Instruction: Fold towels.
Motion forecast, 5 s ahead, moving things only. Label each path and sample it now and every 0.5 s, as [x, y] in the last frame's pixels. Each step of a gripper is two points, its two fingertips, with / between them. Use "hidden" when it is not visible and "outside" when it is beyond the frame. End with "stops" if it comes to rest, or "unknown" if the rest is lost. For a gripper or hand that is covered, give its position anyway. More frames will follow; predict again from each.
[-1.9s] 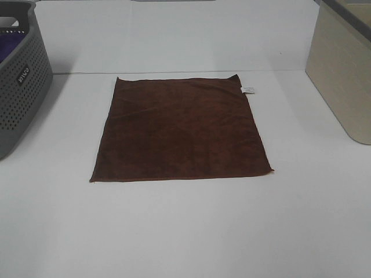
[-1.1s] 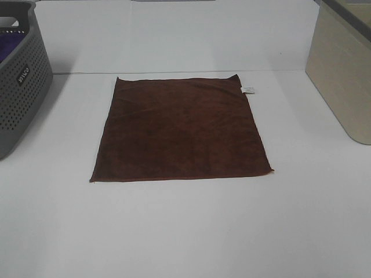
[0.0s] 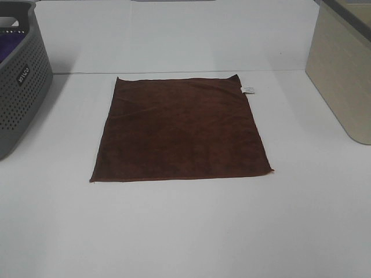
left gripper: outside outside outside outside outside outside outside [55, 129]/[17, 152] [86, 133]/[53, 155] [107, 139]/[79, 162] [126, 145]/[104, 161]
right gripper: outside outside outside outside outside outside outside [319, 151]/[356, 162] [292, 138]/[323, 156] [278, 140]/[302, 158] [250, 151]/[269, 162]

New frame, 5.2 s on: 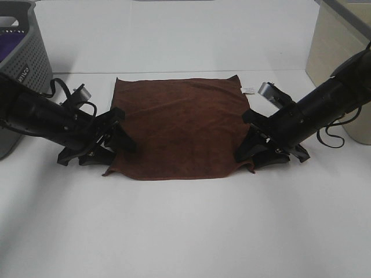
brown towel: [181, 129] [182, 129] [181, 165] [183, 149] [181, 138] [180, 136] [180, 136] [180, 136] [180, 136] [167, 131] [153, 123]
left gripper: [135, 148]/[116, 159] [123, 157]/[119, 161] [106, 202]/[103, 206] [110, 158]/[106, 162] [119, 120]/[115, 123] [125, 113]/[121, 116] [128, 114]/[110, 121] [122, 111]/[94, 120] [125, 116]/[98, 129] [116, 108]/[100, 118] [108, 87]/[105, 90]
right gripper: [236, 157]/[253, 164] [250, 166]/[253, 169] [266, 212]/[270, 215] [260, 155]/[264, 158] [248, 118]/[251, 120] [239, 113]/[243, 116] [231, 112]/[247, 120] [233, 106]/[261, 118] [241, 110]/[272, 120] [244, 112]/[276, 122] [244, 112]/[277, 122]

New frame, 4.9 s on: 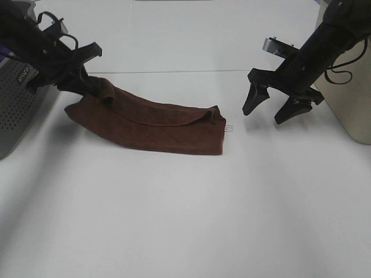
brown towel: [150, 123] [174, 119] [185, 127] [185, 126] [185, 126] [185, 127] [192, 126] [199, 124] [205, 123] stops
left gripper: [99, 90]/[96, 94] [164, 68]/[160, 72] [212, 95]/[197, 102] [208, 80]/[177, 93] [143, 61]/[113, 71] [133, 78]/[103, 85] [133, 80]/[102, 87] [133, 81]/[102, 88] [133, 82]/[102, 89] [124, 77]/[91, 83] [84, 38]/[42, 39]
right gripper: [244, 112]/[277, 122] [244, 112]/[276, 122] [242, 111]/[274, 121] [225, 101]/[254, 116] [173, 82]/[199, 102] [177, 103]/[202, 122] [189, 101]/[214, 119] [201, 98]/[226, 115] [213, 92]/[237, 109] [223, 78]/[250, 95] [251, 82]/[286, 96]

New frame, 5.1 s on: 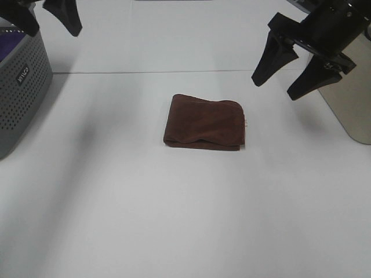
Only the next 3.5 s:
left gripper: [78, 33]/[36, 33] [22, 61]/[0, 63] outside outside outside outside outside outside
right gripper: [255, 83]/[290, 97] [300, 157]/[337, 160] [359, 249]/[370, 258] outside outside outside outside outside

